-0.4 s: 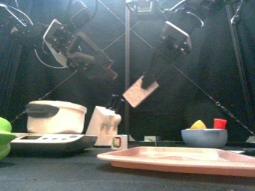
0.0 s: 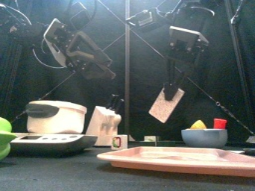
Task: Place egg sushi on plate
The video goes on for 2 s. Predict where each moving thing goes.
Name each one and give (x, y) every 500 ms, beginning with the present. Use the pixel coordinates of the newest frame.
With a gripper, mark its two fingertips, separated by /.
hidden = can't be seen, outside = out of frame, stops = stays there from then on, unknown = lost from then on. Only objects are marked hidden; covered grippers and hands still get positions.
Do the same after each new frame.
egg sushi: (167, 103) (163, 121) (185, 136) (198, 145) (198, 146)
left gripper: (111, 62)/(115, 77) (110, 65)/(113, 79) (109, 66)/(113, 79) (109, 67)/(112, 80) (108, 67)/(112, 81)
right gripper: (168, 99)/(170, 98) (164, 120)/(167, 118) (164, 128)/(164, 126) (164, 133)/(161, 131) (163, 133)/(161, 131)

